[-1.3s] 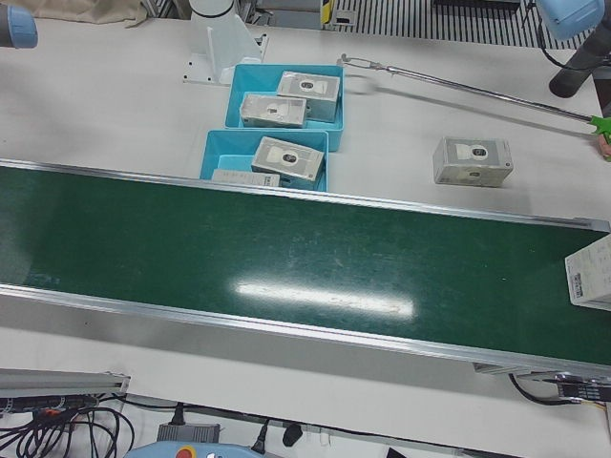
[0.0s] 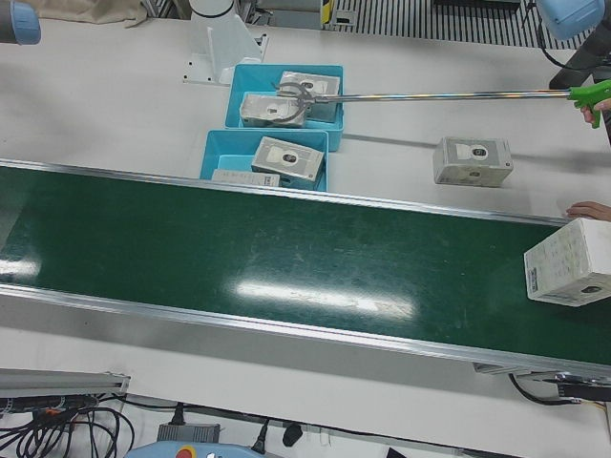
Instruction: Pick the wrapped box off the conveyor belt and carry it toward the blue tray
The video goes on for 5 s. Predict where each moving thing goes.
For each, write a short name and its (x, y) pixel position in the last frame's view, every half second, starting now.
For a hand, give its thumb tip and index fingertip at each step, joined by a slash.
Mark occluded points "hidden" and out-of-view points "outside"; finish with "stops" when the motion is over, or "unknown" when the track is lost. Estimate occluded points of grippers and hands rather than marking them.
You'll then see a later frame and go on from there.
large white wrapped box: (574, 262) (558, 260) (541, 258) (524, 255) (505, 253) (486, 251) (468, 249) (448, 246) (427, 244) (407, 241) (390, 239)
metal reacher tool with green handle: (453, 96) (450, 95) (448, 94) (446, 93) (442, 93) (438, 94) (443, 68) (440, 72) (433, 88) (428, 102) (431, 99)
human hand, holding the tool on the right: (595, 107)/(586, 120) (592, 103)/(585, 118) (590, 100)/(584, 115) (587, 98)/(583, 114) (582, 99)/(584, 114) (577, 101)/(584, 115) (587, 91)/(594, 110) (580, 94)/(588, 115) (565, 101)/(577, 124) (552, 107)/(568, 131) (555, 101)/(572, 123)

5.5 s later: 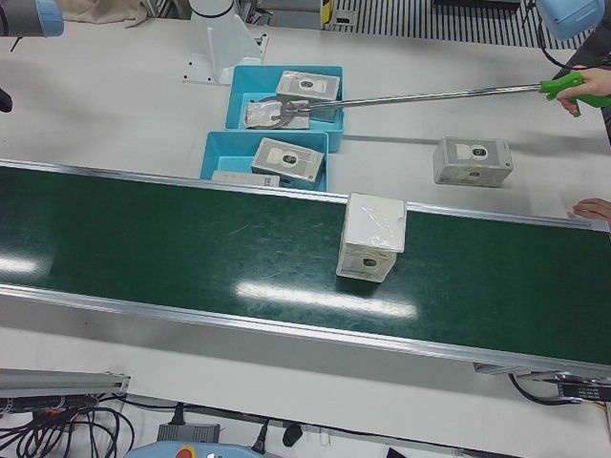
large white wrapped box: (371, 237) (350, 235) (329, 233) (309, 231) (290, 229) (268, 226) (249, 223) (233, 222) (217, 220) (200, 218) (183, 217)
small grey wrapped box: (276, 114) (281, 114) (285, 114) (288, 114) (283, 114) (282, 108) (323, 84) (393, 92) (476, 129) (507, 145) (495, 145)
metal reacher tool with green handle: (434, 96) (450, 87) (465, 77) (477, 72) (474, 87) (450, 111) (484, 101) (531, 101) (576, 118) (594, 132) (589, 146)
five-fingered robot hand: outside outside outside outside outside outside (25, 165)/(1, 201) (30, 164)/(3, 211) (38, 161)/(7, 227) (53, 160)/(23, 235) (74, 160)/(50, 236)
human hand, holding the tool on the right: (558, 95)/(577, 115) outside outside outside outside (565, 135)/(570, 153) outside outside outside outside outside

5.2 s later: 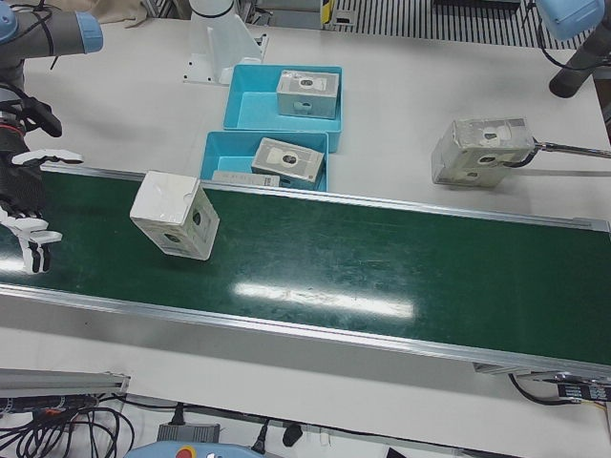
large white wrapped box: (175, 216) (158, 213) (141, 211) (122, 209) (104, 207) (93, 204) (90, 197) (138, 154) (188, 109) (224, 115) (256, 116)
small grey wrapped box: (308, 94) (308, 94) (308, 94) (305, 94) (302, 95) (300, 98) (301, 99) (352, 85) (405, 69) (481, 96) (514, 112)
metal reacher tool with green handle: (587, 152) (547, 121) (506, 90) (490, 78) (475, 69) (462, 74) (457, 82) (496, 72) (537, 62) (575, 82) (578, 92)
five-fingered robot hand: (83, 159)/(62, 237) (93, 160)/(75, 234) (103, 160)/(88, 232) (103, 163)/(87, 233) (102, 166)/(88, 234) (103, 168)/(92, 230) (82, 162)/(79, 201) (124, 117)/(125, 157) (168, 71)/(173, 112) (204, 80)/(228, 133) (207, 88)/(228, 138)
human hand, holding the tool on the right: outside outside outside outside outside (600, 70)/(602, 92) (588, 86)/(601, 105) outside outside outside outside

